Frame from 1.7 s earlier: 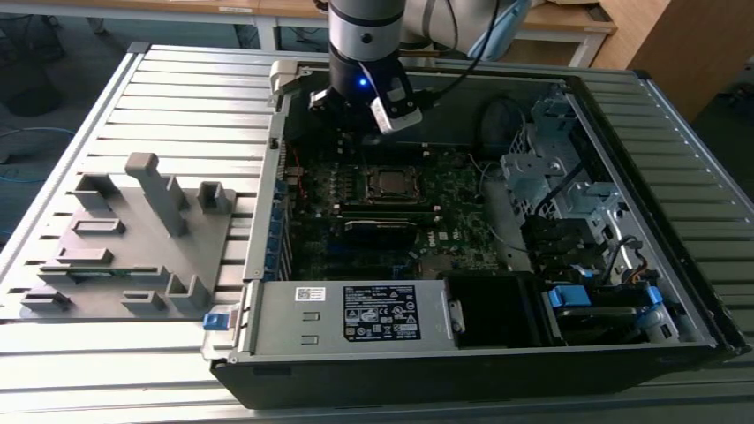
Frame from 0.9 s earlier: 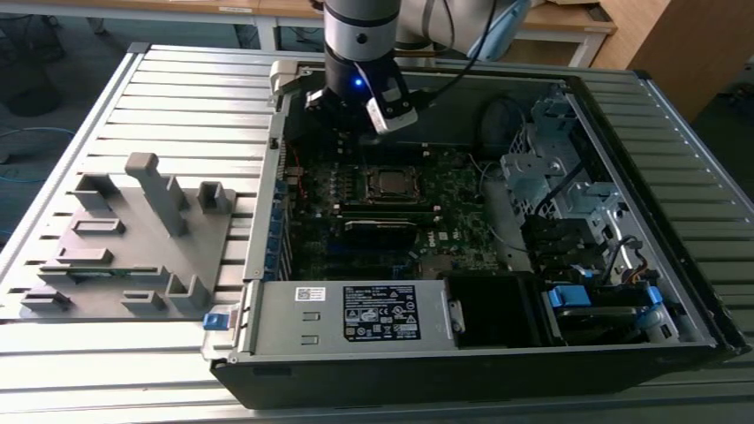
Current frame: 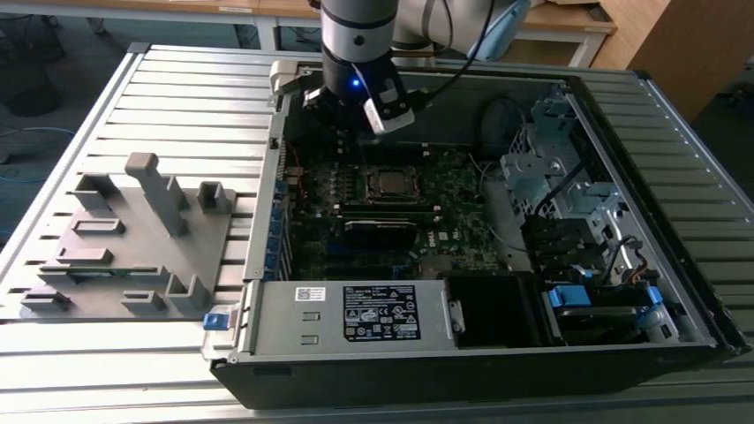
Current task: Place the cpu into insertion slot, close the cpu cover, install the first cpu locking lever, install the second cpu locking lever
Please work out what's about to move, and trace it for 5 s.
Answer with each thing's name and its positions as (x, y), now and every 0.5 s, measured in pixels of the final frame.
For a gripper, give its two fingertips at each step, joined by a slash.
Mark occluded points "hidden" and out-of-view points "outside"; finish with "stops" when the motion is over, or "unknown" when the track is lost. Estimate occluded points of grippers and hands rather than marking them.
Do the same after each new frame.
metal CPU locking lever: (363, 151) (363, 151) (363, 151) (363, 151) (363, 151) (364, 151) (367, 150) (375, 151) (388, 154) stops
gripper: (354, 146)/(354, 146) (353, 143)/(353, 143) (353, 142)/(353, 142) (353, 142)/(353, 142) (354, 142)/(354, 142) (358, 142)/(358, 142) (363, 142)/(362, 142) (368, 142)/(367, 142) (373, 142)/(373, 142) (378, 142)/(378, 142) (382, 142)/(382, 142)

